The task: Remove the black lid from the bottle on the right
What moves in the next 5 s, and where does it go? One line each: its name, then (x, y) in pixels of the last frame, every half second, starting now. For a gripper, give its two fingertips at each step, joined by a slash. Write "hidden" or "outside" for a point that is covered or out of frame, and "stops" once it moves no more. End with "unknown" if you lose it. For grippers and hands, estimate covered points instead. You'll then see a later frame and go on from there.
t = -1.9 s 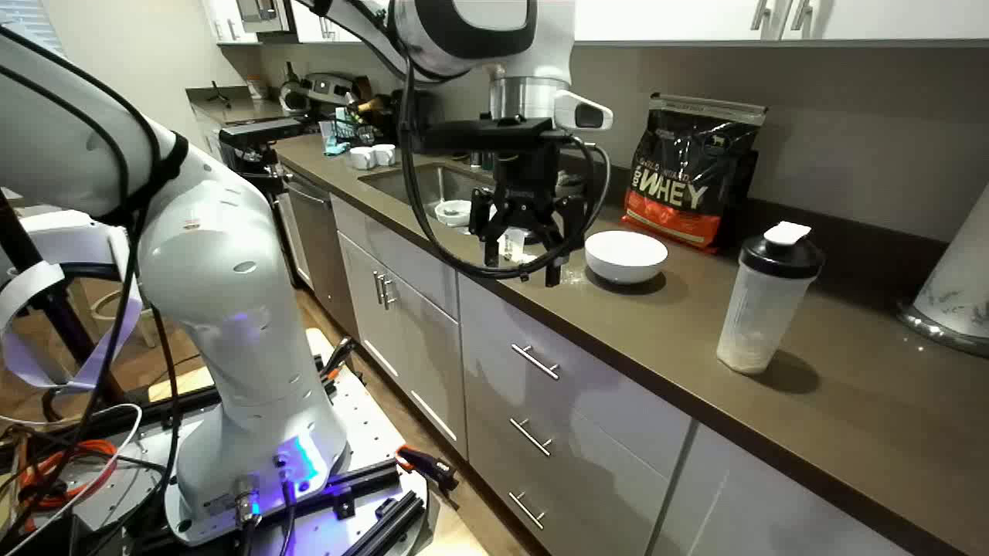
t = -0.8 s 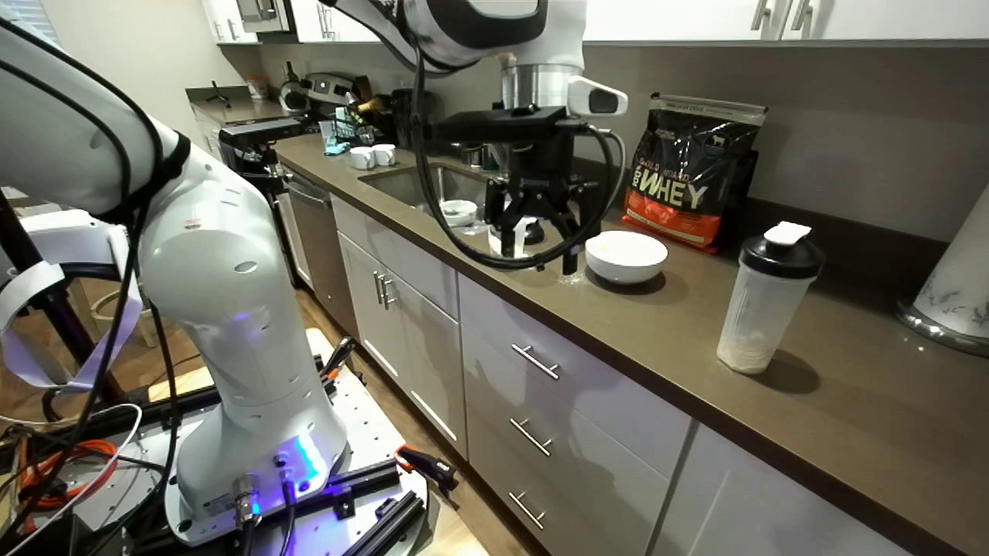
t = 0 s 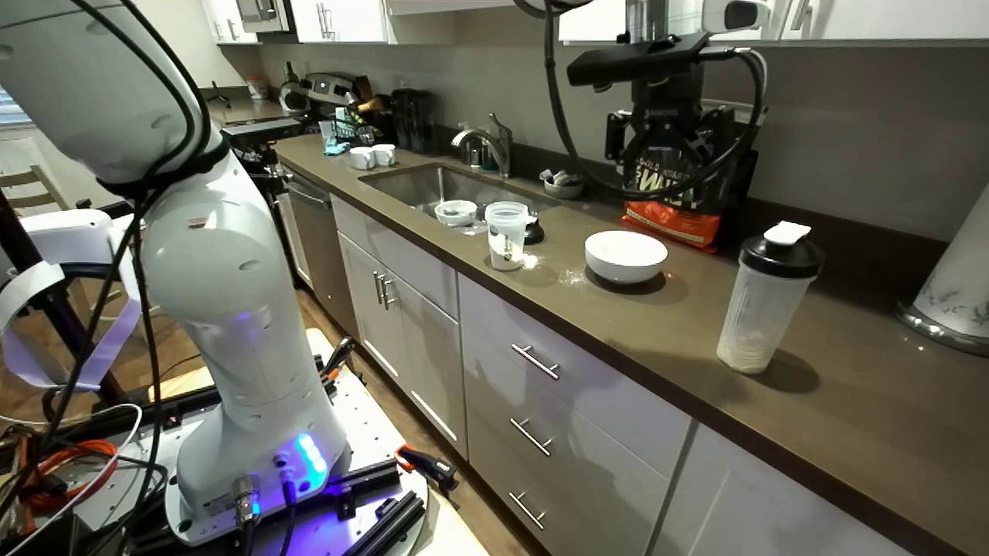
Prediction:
gripper: (698, 201)/(635, 194) (756, 180)/(687, 174) (786, 202)/(718, 188) (794, 206)/(725, 192) (856, 204)/(777, 199) (883, 232)/(798, 226) (887, 219)/(799, 213) (856, 214)/(773, 204) (819, 225)/(748, 213) (805, 238)/(751, 227) (814, 247)/(759, 235)

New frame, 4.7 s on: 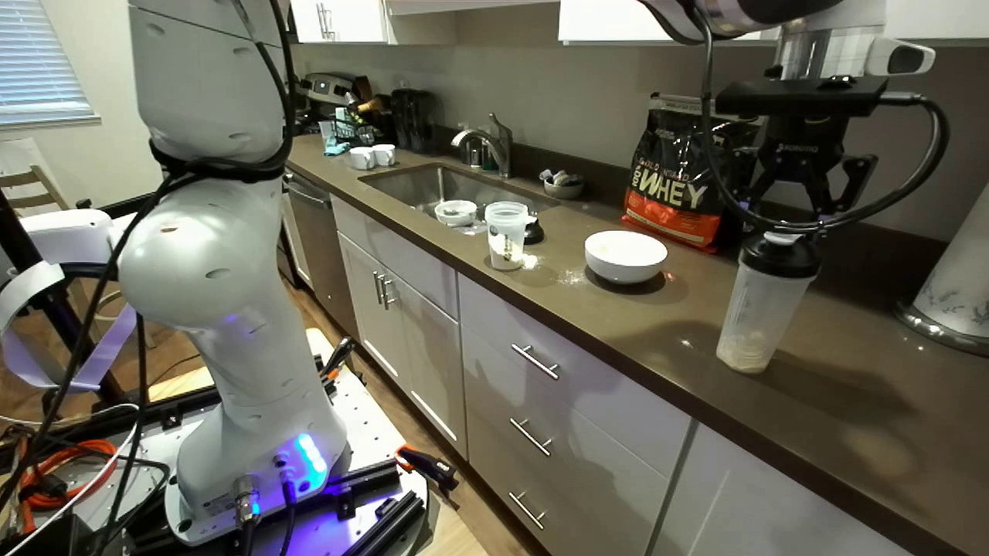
black lid with white flip cap: (782, 253) (785, 254) (789, 256) (792, 257) (794, 257) (799, 250) (800, 235) (779, 219) (759, 203) (730, 204) (702, 216)
gripper: (808, 243)/(753, 232) (815, 248)/(768, 238) (810, 249)/(774, 242) (809, 250)/(778, 243) (812, 250)/(781, 244) (816, 243)/(784, 237) (827, 225)/(795, 220) (825, 201)/(792, 197) (791, 187)/(760, 185) (736, 199)/(709, 195) (713, 213)/(688, 210)

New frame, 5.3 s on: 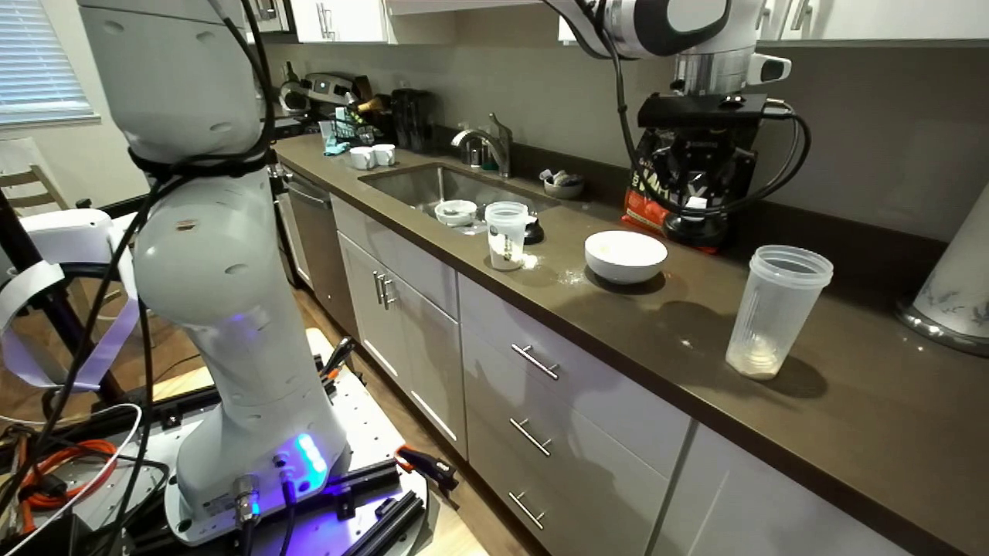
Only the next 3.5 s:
black lid with white flip cap: (697, 222) (691, 237) (691, 255) (698, 266) (705, 276) (701, 291) (699, 300) (699, 300)
gripper: (707, 220)/(683, 217) (701, 234)/(678, 231) (700, 250)/(679, 248) (706, 266)/(685, 264) (718, 267)/(694, 266) (743, 260)/(693, 259) (757, 235)/(697, 236) (764, 210)/(698, 212)

